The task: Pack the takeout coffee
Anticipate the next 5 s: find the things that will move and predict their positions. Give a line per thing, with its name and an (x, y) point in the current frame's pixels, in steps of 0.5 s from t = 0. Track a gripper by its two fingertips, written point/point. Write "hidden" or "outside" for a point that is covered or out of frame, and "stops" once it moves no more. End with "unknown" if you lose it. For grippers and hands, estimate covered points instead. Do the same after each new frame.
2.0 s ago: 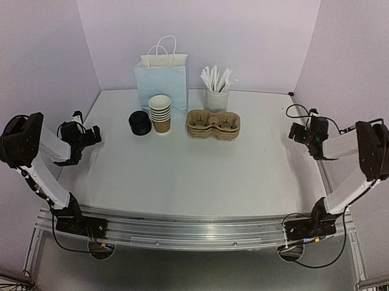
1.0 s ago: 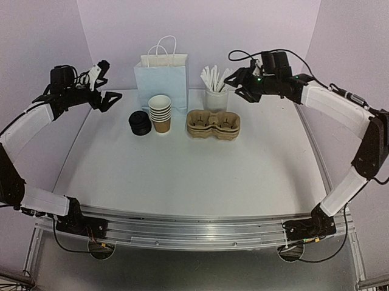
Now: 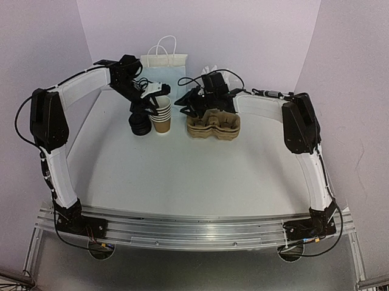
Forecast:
brown paper cup: (160, 108) (159, 108) (158, 107) (157, 102) (156, 97) (154, 87) (153, 87) (164, 146) (169, 154) stops
left gripper: (157, 115)/(159, 107) (157, 113)/(159, 110) (157, 111)/(159, 110) (156, 106)/(158, 104) (155, 100)/(157, 98) (152, 90)/(154, 88) (148, 92)/(150, 90) (160, 150)/(162, 147) (165, 158)/(166, 155) (161, 145)/(160, 128) (139, 115)/(138, 109)
right gripper: (180, 111)/(174, 104) (174, 114)/(169, 108) (173, 115)/(168, 108) (174, 114)/(169, 108) (175, 113)/(170, 107) (177, 111)/(171, 104) (184, 103)/(178, 97) (196, 96)/(189, 90) (198, 103)/(191, 98) stops

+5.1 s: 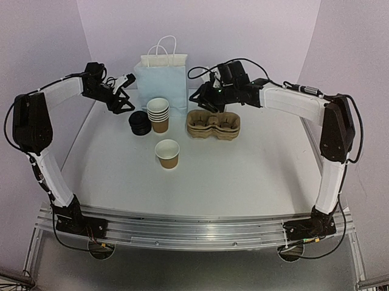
black plastic lid: (139, 118) (139, 118) (139, 118) (139, 116) (138, 115) (138, 116) (140, 119) (151, 130) (162, 142) (166, 147) (166, 148)
left gripper: (135, 109)/(134, 105) (138, 115)/(137, 108) (140, 120)/(139, 114) (139, 118)/(139, 115) (138, 117)/(138, 114) (137, 117)/(138, 114) (139, 119)/(139, 116) (148, 131)/(149, 129) (157, 144)/(158, 141) (160, 149)/(162, 146) (161, 150)/(162, 147)
right gripper: (198, 104)/(189, 99) (199, 106)/(191, 101) (199, 107)/(191, 102) (199, 107)/(191, 102) (199, 107)/(191, 102) (199, 106)/(190, 101) (198, 108)/(190, 102) (192, 116)/(183, 111) (186, 124)/(177, 120) (181, 133)/(173, 128) (177, 140)/(170, 135)

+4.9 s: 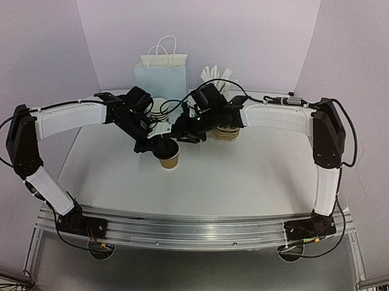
left gripper: (161, 150)/(162, 147) (160, 150)/(162, 147) (161, 150)/(163, 147) (162, 151)/(163, 147) (161, 152)/(162, 148) (158, 153)/(160, 148) (156, 150)/(159, 142) (152, 141)/(156, 131) (150, 149)/(156, 138) (151, 149)/(157, 140) (154, 150)/(159, 141)
right gripper: (177, 140)/(170, 135) (177, 139)/(169, 135) (179, 139)/(170, 135) (179, 139)/(170, 135) (178, 139)/(169, 135) (176, 139)/(168, 134) (175, 136)/(166, 132) (165, 138)/(157, 137) (166, 137)/(159, 135) (165, 135)/(159, 133) (167, 137)/(160, 136)

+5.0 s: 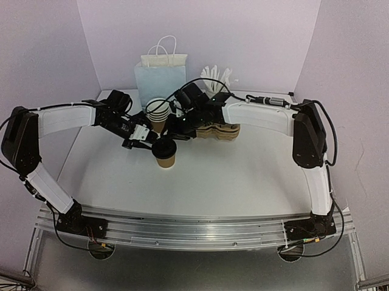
left gripper: (154, 150)/(159, 141) (155, 149)/(160, 141) (155, 149)/(160, 141) (155, 149)/(160, 141) (155, 149)/(160, 141) (158, 150)/(163, 142) (158, 151)/(163, 142) (155, 151)/(162, 138) (154, 145)/(159, 134) (153, 135)/(158, 137) (156, 135)/(160, 133)
right gripper: (167, 137)/(160, 136) (167, 138)/(160, 137) (169, 139)/(162, 137) (172, 140)/(165, 137) (173, 141)/(167, 138) (175, 141)/(169, 137) (174, 140)/(168, 137) (171, 140)/(165, 137) (172, 140)/(163, 136) (166, 144)/(168, 129) (165, 152)/(166, 139)

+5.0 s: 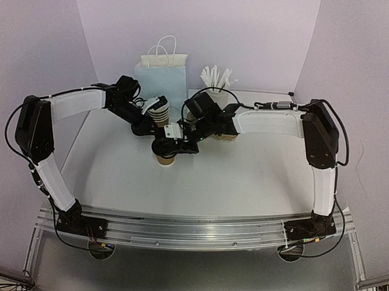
left gripper: (156, 135)/(160, 133) (158, 136)/(162, 134) (161, 138)/(164, 134) (162, 139)/(166, 135) (162, 140)/(165, 135) (160, 136)/(164, 131) (158, 127)/(163, 121) (155, 130)/(159, 123) (153, 135)/(155, 128) (151, 138)/(153, 130) (151, 138)/(153, 130)
right gripper: (165, 152)/(166, 139) (164, 151)/(165, 139) (163, 151)/(165, 139) (162, 152)/(164, 140) (162, 152)/(164, 140) (161, 151)/(163, 139) (161, 152)/(163, 138) (163, 152)/(161, 138) (165, 153)/(158, 139) stops

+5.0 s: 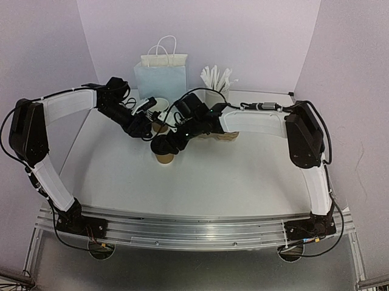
brown paper cup: (163, 152) (169, 136) (226, 131) (278, 128) (277, 131) (276, 134) stops
black plastic lid: (162, 145) (168, 127) (225, 122) (279, 118) (278, 122) (278, 126) stops
left gripper: (151, 138)/(153, 130) (149, 126)/(151, 120) (149, 119)/(151, 114) (149, 112)/(151, 109) (149, 110)/(151, 107) (148, 108)/(151, 106) (150, 110)/(153, 107) (155, 115)/(157, 112) stops
right gripper: (167, 153)/(157, 139) (172, 135)/(163, 121) (225, 130)/(220, 115) (273, 125)/(272, 109) (271, 127)/(270, 110) (269, 126)/(269, 109) (248, 113)/(245, 98) (206, 107)/(197, 98) (188, 108)/(178, 101) (183, 111)/(174, 104) (180, 113)/(171, 106)

